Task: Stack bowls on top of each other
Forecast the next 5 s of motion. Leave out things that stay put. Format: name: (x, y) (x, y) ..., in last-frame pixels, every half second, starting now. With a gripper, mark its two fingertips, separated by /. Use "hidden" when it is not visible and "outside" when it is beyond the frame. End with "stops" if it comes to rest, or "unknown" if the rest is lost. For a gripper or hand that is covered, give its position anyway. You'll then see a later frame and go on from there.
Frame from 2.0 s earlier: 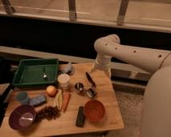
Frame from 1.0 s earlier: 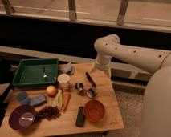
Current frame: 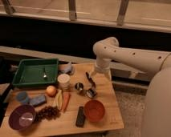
red bowl: (94, 111) (94, 111) (94, 111) (94, 111) (94, 111) (94, 111) (94, 111) (91, 111) (92, 105) (94, 98) (83, 94)
robot's right gripper: (93, 76)/(111, 79) (95, 84)/(114, 85) (99, 92)/(119, 93) (98, 95)/(118, 95) (97, 99)/(116, 99) (96, 104)/(115, 104) (94, 110)/(111, 109) (100, 110)/(105, 110) (103, 108)/(104, 108) (106, 99)/(107, 99) (98, 90)/(99, 90)

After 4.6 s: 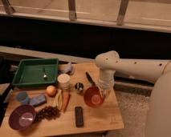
red bowl: (94, 97) (80, 93) (66, 90) (60, 89) (57, 90) (47, 94) (32, 102) (20, 109) (20, 111) (21, 112) (23, 114)
robot's right gripper: (106, 96)/(107, 96) (94, 89)/(96, 89) (78, 85)/(80, 85) (69, 84)/(70, 84) (69, 84)/(70, 84) (59, 82)/(60, 81) (40, 87)/(41, 86) (30, 96)/(31, 95) (26, 103)/(31, 96) (21, 108)/(33, 93) (21, 108)/(34, 93)

